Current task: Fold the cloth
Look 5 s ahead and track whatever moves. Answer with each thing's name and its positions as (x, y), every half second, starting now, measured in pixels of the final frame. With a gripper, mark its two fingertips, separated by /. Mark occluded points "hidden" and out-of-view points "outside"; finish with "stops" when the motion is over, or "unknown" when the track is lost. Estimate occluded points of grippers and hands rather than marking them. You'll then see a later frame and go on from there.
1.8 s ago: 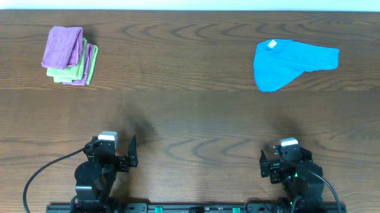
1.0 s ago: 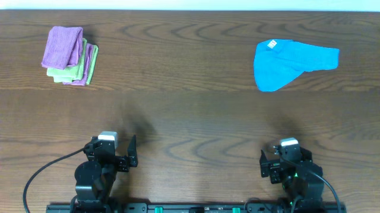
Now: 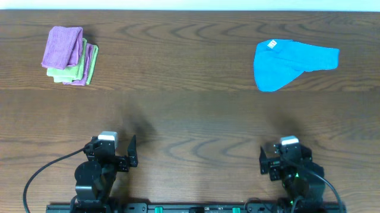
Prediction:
robot's right gripper: (261, 148)/(292, 142) (259, 128)/(289, 124) (258, 101)/(285, 103) (254, 72)/(280, 78) (246, 79)/(271, 83) (248, 84)/(275, 81) (255, 89)/(275, 86) (255, 89)/(273, 85) (262, 85)/(265, 84) (256, 85)/(262, 84) (255, 88)/(255, 88)

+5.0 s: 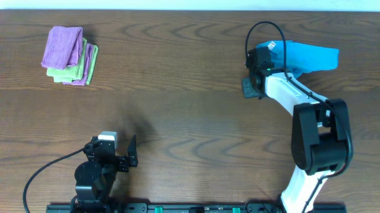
blue cloth: (289, 63) (227, 88) (148, 77) (190, 112) (190, 112) (190, 112) (190, 112) (190, 112) (189, 110) (190, 100) (193, 95)
robot's right gripper: (255, 88)/(255, 88) (177, 80)/(177, 80) (219, 53)/(232, 49) (228, 76)/(253, 72) (187, 114)/(201, 104) (188, 151)/(200, 137) (192, 152)/(203, 140) (194, 153)/(198, 148) (184, 132)/(184, 132) (213, 72)/(213, 72) (239, 63)/(266, 66)

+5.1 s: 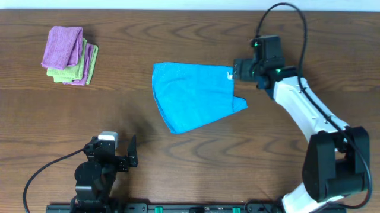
robot's left gripper: (107, 135)/(135, 139) (107, 135)/(135, 139) (107, 135)/(135, 139) (121, 137)/(146, 142) (133, 126)/(150, 133) (133, 89)/(156, 92) (157, 67)/(181, 73) (168, 70)/(169, 71) (165, 72)/(166, 72) (164, 77)/(164, 77) (163, 79)/(164, 79)
robot's right gripper: (232, 70)/(258, 70) (236, 91)/(236, 91) (253, 132)/(253, 132) (264, 166)/(264, 166) (259, 158)/(259, 158) (257, 150)/(257, 150) (259, 145)/(259, 145) (260, 146)/(260, 146) (260, 146)/(260, 146) (257, 137)/(257, 137) (230, 86)/(230, 86)

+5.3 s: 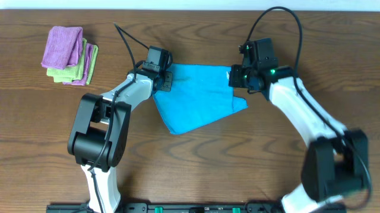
robot's left gripper: (163, 80)/(163, 80) (163, 80)/(164, 80) (163, 80)/(164, 80) (166, 81)/(166, 81) (166, 72)/(166, 72) (165, 73)/(165, 73) (165, 74)/(165, 74) (164, 74)/(165, 74) (163, 80)/(164, 80) (157, 85)/(157, 85) (170, 115)/(170, 115)
robot's right gripper: (234, 76)/(234, 76) (227, 74)/(227, 74) (230, 77)/(230, 77) (258, 73)/(258, 73) (253, 83)/(253, 83) (240, 111)/(240, 111) (245, 107)/(245, 107) (246, 108)/(246, 108) (234, 120)/(234, 120) (224, 139)/(224, 139) (232, 124)/(232, 124)

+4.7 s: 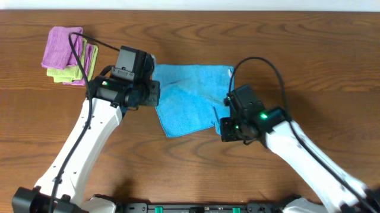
blue cloth: (194, 98) (194, 98) (193, 99) (192, 104) (191, 109) (191, 112) (191, 112) (191, 112) (191, 112) (191, 113) (195, 116)
robot's left gripper: (156, 94)/(156, 94) (172, 127)/(172, 127) (172, 128)/(173, 128) (164, 145)/(164, 145) (155, 147)/(156, 147) (143, 138)/(143, 138) (148, 157)/(156, 154) (150, 155)/(158, 152) (152, 153)/(160, 150) (155, 151)/(156, 151) (155, 143)/(155, 143)
robot's right gripper: (225, 131)/(225, 131) (237, 122)/(237, 122) (236, 122)/(236, 122) (238, 121)/(238, 121) (242, 123)/(242, 123) (249, 133)/(249, 133) (240, 143)/(245, 144) (238, 139)/(245, 140) (231, 138)/(236, 139) (233, 142)/(233, 142) (239, 137)/(239, 137)

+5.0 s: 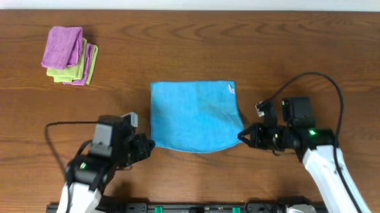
blue cloth: (195, 116) (197, 122) (198, 116) (199, 112) (198, 115) (197, 115) (197, 115) (198, 115) (205, 113) (220, 109) (223, 108)
robot's left gripper: (155, 143)/(155, 143) (151, 139)/(152, 139) (158, 100)/(158, 100) (155, 100)/(155, 100) (152, 114)/(153, 114) (152, 118)/(160, 115) (163, 105)/(164, 105) (163, 116)/(163, 116) (164, 115)/(165, 115) (158, 116)/(159, 116) (143, 110)/(144, 110)
robot's right gripper: (239, 137)/(239, 137) (242, 133)/(242, 133) (238, 102)/(238, 102) (236, 94)/(236, 94) (232, 113)/(232, 113) (236, 110)/(239, 112) (234, 96)/(234, 96) (238, 98)/(262, 103) (228, 107)/(242, 112) (242, 111)/(242, 111) (231, 95)/(231, 95)

